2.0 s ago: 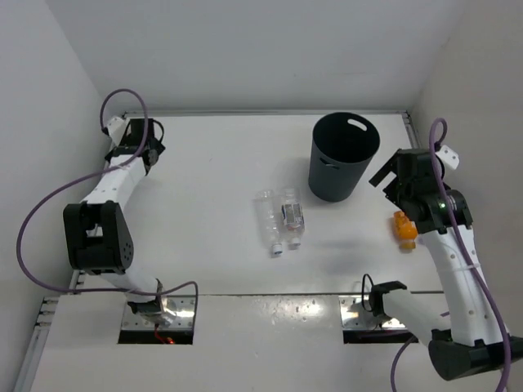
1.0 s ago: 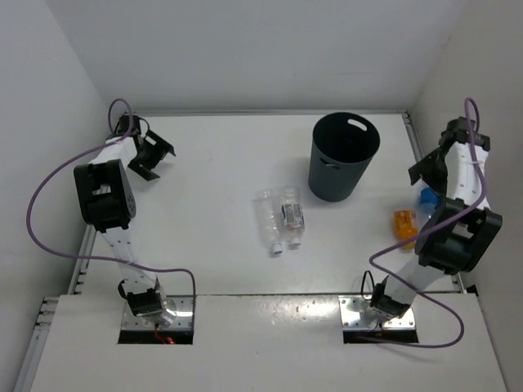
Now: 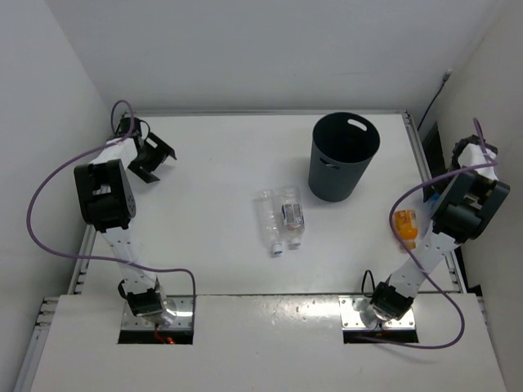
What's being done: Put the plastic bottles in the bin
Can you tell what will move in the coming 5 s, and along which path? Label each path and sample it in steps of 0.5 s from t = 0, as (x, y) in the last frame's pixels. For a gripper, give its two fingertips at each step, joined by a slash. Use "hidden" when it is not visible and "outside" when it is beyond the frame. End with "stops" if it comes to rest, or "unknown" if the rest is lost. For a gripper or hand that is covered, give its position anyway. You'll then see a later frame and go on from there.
blue-label water bottle: (427, 206) (427, 206) (427, 204) (426, 183) (423, 88) (393, 70) (377, 83) (358, 98) (339, 113) (338, 119) (338, 132)
robot's left gripper: (159, 178)/(174, 159) (159, 180)/(175, 161) (159, 180)/(175, 161) (160, 182)/(175, 163) (161, 185)/(177, 166) (170, 184)/(186, 166) stops
robot's right gripper: (427, 203)/(443, 219) (415, 210)/(431, 226) (415, 215)/(422, 222) (411, 188)/(418, 195) (389, 113)/(397, 120) (355, 102)/(354, 113) (366, 82)/(359, 95) (326, 100)/(322, 113) (307, 118)/(304, 130) (304, 124)/(301, 135) (302, 129)/(299, 141)

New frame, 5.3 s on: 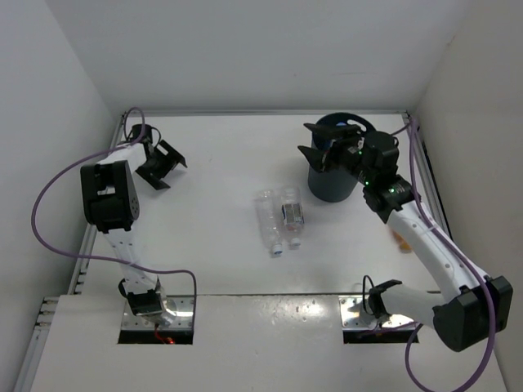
blue-label water bottle: (338, 140) (340, 149) (341, 154) stops
orange bottle: (405, 229) (405, 229) (405, 229) (405, 229) (405, 229) (405, 226) (403, 220) (402, 214) (397, 186) (371, 129) (343, 127)
robot's right gripper: (305, 126)/(300, 145) (304, 86)/(293, 112) (344, 66)/(358, 92) (414, 135)/(442, 163) (408, 193)/(433, 214) (403, 211)/(427, 229) (392, 219)/(415, 236) (389, 222)/(404, 233) (407, 169)/(420, 184) (387, 101)/(403, 114) (327, 124)/(346, 129)

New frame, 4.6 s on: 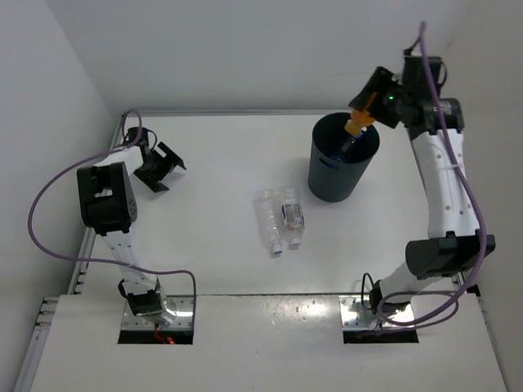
blue-label water bottle: (341, 154) (341, 153) (341, 153) (337, 150) (332, 154) (329, 156) (330, 154) (332, 151) hidden hidden (333, 151)
orange bottle: (364, 114) (338, 131) hidden hidden hidden hidden hidden hidden hidden hidden hidden
clear unlabelled bottle: (269, 221) (269, 221) (269, 221) (269, 221) (269, 222) (270, 222) (268, 171) (267, 119) (301, 113) (335, 123) (345, 149)
robot's left gripper: (169, 187)/(185, 169) (169, 187)/(185, 169) (186, 161)/(206, 147) (195, 143)/(212, 130) (259, 194)/(281, 190) (261, 207)/(283, 203) (257, 208)/(272, 206) (255, 105)/(272, 99) (311, 78)/(330, 78) (340, 100)/(359, 105) (328, 112)/(357, 123)
robot's right gripper: (355, 104)/(372, 114) (330, 126)/(350, 130) (329, 117)/(361, 124) (354, 142)/(389, 152) (366, 169)/(402, 179) (377, 175)/(415, 186) (374, 182)/(411, 192) (385, 172)/(421, 187) (400, 168)/(435, 188) (406, 169)/(442, 191) (402, 173)/(437, 195)

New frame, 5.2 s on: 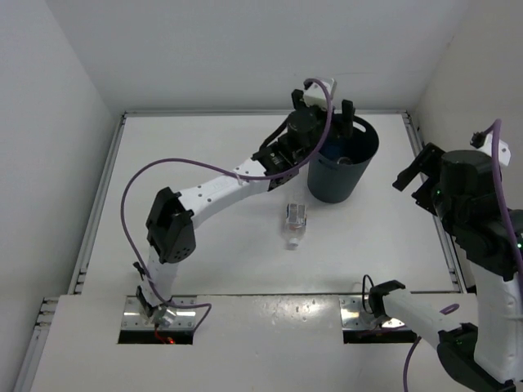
clear bottle with dark label: (296, 217) (296, 217) (296, 217) (296, 217) (296, 217) (296, 217) (296, 217) (295, 213) (292, 196) (301, 150) (331, 106)
robot's left gripper: (319, 99)/(352, 107) (228, 135)/(256, 124) (250, 192)/(279, 186) (260, 207)/(288, 205) (262, 209)/(291, 208) (265, 216)/(293, 218) (272, 213)/(300, 217) (288, 203)/(313, 210) (280, 197)/(299, 200) (272, 133)/(297, 131) (324, 99)/(352, 101)
robot's right gripper: (401, 173)/(436, 194) (399, 177)/(432, 199) (391, 186)/(424, 206) (394, 188)/(427, 209) (394, 189)/(427, 211) (396, 192)/(428, 214) (395, 194)/(427, 216) (391, 193)/(424, 214) (390, 193)/(424, 212) (390, 196)/(424, 215) (402, 187)/(436, 208)

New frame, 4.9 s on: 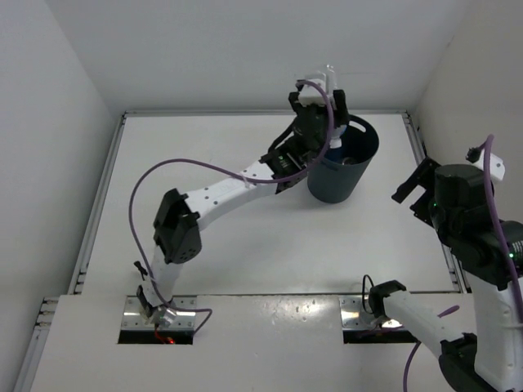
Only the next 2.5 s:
blue-label water bottle: (334, 151) (343, 152) stops
clear bottle with dark label: (331, 106) hidden (333, 152) stops
robot's left gripper: (315, 94)/(342, 94) (334, 114)/(366, 120) (282, 86)/(317, 82) (159, 186)/(185, 171) (153, 202)/(181, 191) (156, 203)/(185, 197)
robot's right gripper: (401, 186)/(435, 207) (404, 188)/(439, 208) (390, 190)/(425, 207) (365, 201)/(398, 212) (367, 204)/(400, 216) (370, 203)/(404, 215)

